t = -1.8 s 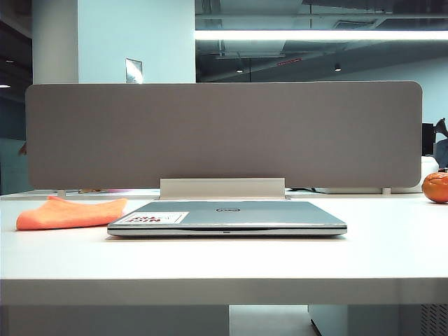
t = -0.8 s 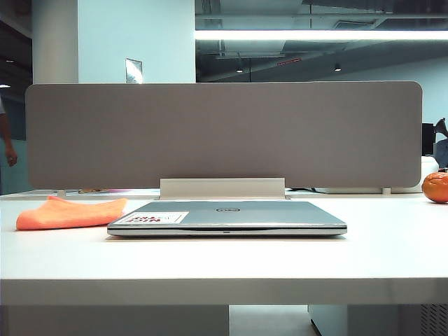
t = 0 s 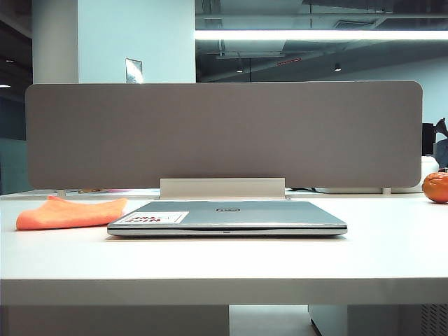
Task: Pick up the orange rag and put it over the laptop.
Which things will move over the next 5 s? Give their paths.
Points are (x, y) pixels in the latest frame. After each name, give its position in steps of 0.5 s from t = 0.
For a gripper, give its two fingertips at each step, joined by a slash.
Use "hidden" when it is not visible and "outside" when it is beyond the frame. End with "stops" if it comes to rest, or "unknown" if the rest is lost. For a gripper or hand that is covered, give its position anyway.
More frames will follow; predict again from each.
orange rag: (71, 213) (71, 213) (71, 213) (71, 213) (71, 213) (71, 213) (71, 213) (71, 213) (72, 213) (75, 213) (83, 205)
robot's left gripper: outside outside outside outside outside (7, 120)/(9, 120) (33, 152)/(36, 152) (5, 201)/(30, 189) (9, 223)/(35, 208) (33, 227)/(58, 213) (49, 224)/(52, 223)

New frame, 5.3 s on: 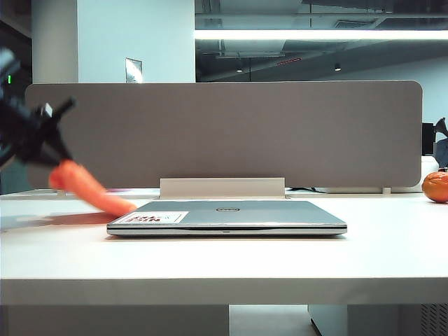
orange rag: (89, 189) (164, 141) (216, 173) (208, 196) (196, 200) (185, 196) (184, 200) stops
robot's left gripper: (75, 170)/(77, 169) (150, 107)/(152, 105) (215, 157)/(217, 155) (177, 196)/(180, 194) (152, 204)/(172, 193) (120, 183)/(163, 172) (121, 184)/(169, 170) (123, 156)/(126, 156) (115, 92)/(116, 92) (86, 80)/(88, 79) (40, 72)/(42, 72)

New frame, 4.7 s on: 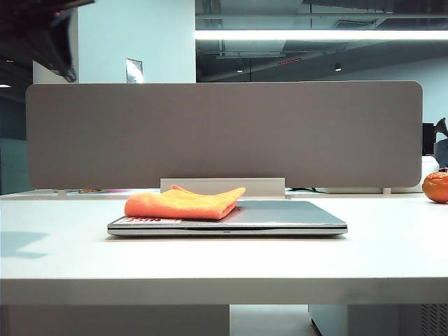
robot's left gripper: (69, 79)/(72, 78) (38, 57)/(41, 56) outside outside outside outside outside outside outside stops

